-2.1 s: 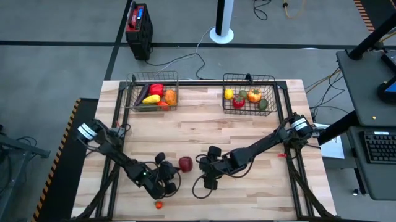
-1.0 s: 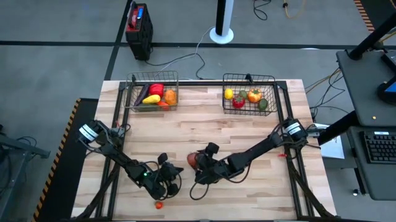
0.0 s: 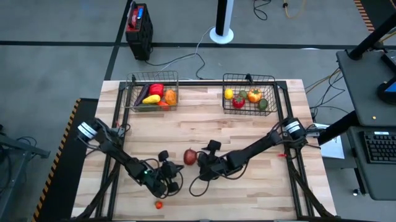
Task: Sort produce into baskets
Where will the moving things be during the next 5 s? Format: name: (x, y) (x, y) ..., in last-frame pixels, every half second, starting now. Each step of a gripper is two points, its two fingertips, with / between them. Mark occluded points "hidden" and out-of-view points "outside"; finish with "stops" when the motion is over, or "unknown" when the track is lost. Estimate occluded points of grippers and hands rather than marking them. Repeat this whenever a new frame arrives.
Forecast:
dark red pomegranate: (190, 157) (191, 157) (196, 158) (196, 158) (196, 158) (195, 159) (194, 159) (197, 152) hidden hidden hidden
robot's right gripper: (197, 163)/(201, 149) (204, 161)/(209, 148) (207, 161)/(212, 147) (199, 165)/(203, 151) (197, 165)/(202, 152) (193, 167)/(198, 154) (194, 165)/(197, 155) (196, 162)/(200, 152) (208, 129)/(214, 120) (236, 99)/(246, 94) (247, 99)/(256, 95)

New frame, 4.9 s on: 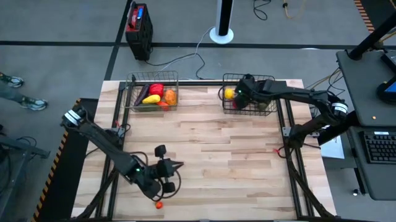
dark red pomegranate: hidden hidden hidden (251, 93) (251, 95) (251, 99) (253, 106) (254, 107) hidden hidden hidden
robot's left gripper: (184, 163)/(184, 163) (183, 157)/(183, 157) (181, 152)/(181, 152) (170, 141)/(170, 141) (169, 140)/(169, 141) (169, 140)/(169, 140) (169, 140)/(169, 140) (170, 145)/(170, 145) (168, 175)/(168, 175) (154, 203)/(154, 203) (158, 202)/(159, 208)
robot's right gripper: (245, 99)/(254, 95) (249, 100)/(259, 97) (249, 99)/(259, 96) (247, 99)/(257, 96) (248, 101)/(258, 97) (247, 101)/(257, 97) (246, 101)/(257, 96) (246, 99)/(256, 94) (235, 107)/(243, 99) (229, 115)/(237, 106) (228, 115)/(237, 106)

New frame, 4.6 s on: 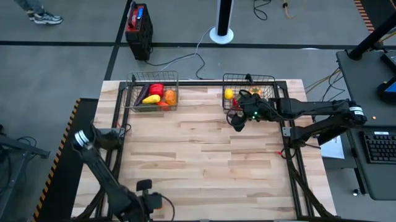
robot's left gripper: (154, 204)/(154, 204) (158, 200)/(159, 209) (160, 200)/(160, 212) (160, 200)/(161, 211) (160, 201)/(160, 208) (162, 200)/(162, 206) (179, 174)/(179, 179) (183, 160)/(185, 164) (184, 162)/(186, 166) stops
robot's right gripper: (229, 115)/(237, 106) (229, 115)/(237, 106) (228, 115)/(237, 106) (228, 116)/(236, 106) (228, 115)/(236, 107) (228, 119)/(235, 109) (221, 132)/(227, 122) (202, 163)/(200, 151) (186, 169)/(185, 156) (181, 172)/(180, 159) (180, 171)/(180, 159)

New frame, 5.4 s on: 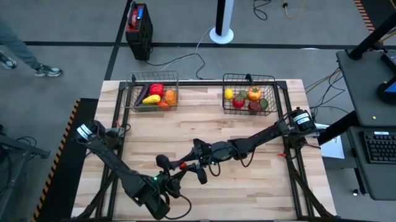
robot's left gripper: (185, 161)/(187, 168) (178, 160)/(181, 168) (161, 160)/(165, 169) (163, 162)/(167, 171) (163, 162)/(167, 171) (163, 162)/(167, 171) (163, 162)/(167, 171) (163, 162)/(167, 171) (163, 162)/(167, 171) (164, 164)/(168, 173) (170, 166)/(174, 175)
robot's right gripper: (180, 168)/(180, 162) (181, 166)/(181, 162) (197, 134)/(198, 131) (251, 94)/(253, 93) (249, 91)/(252, 90) (249, 92)/(252, 90) (248, 93)/(251, 91) (247, 94)/(250, 93) (246, 94)/(249, 93) (243, 94)/(250, 91) (222, 103)/(228, 97)

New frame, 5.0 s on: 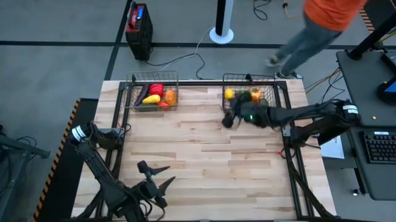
robot's left gripper: (170, 166)/(174, 175) (205, 181)/(203, 191) (215, 154)/(210, 163) (188, 126)/(186, 136) (158, 114)/(158, 124) (147, 114)/(148, 122) (155, 119)/(156, 127) stops
robot's right gripper: (222, 103)/(228, 97) (212, 127)/(216, 118) (216, 129)/(218, 120) (227, 130)/(227, 121) (244, 129)/(244, 119) (253, 126)/(253, 117) (251, 127)/(252, 118) (250, 129)/(250, 120) stops

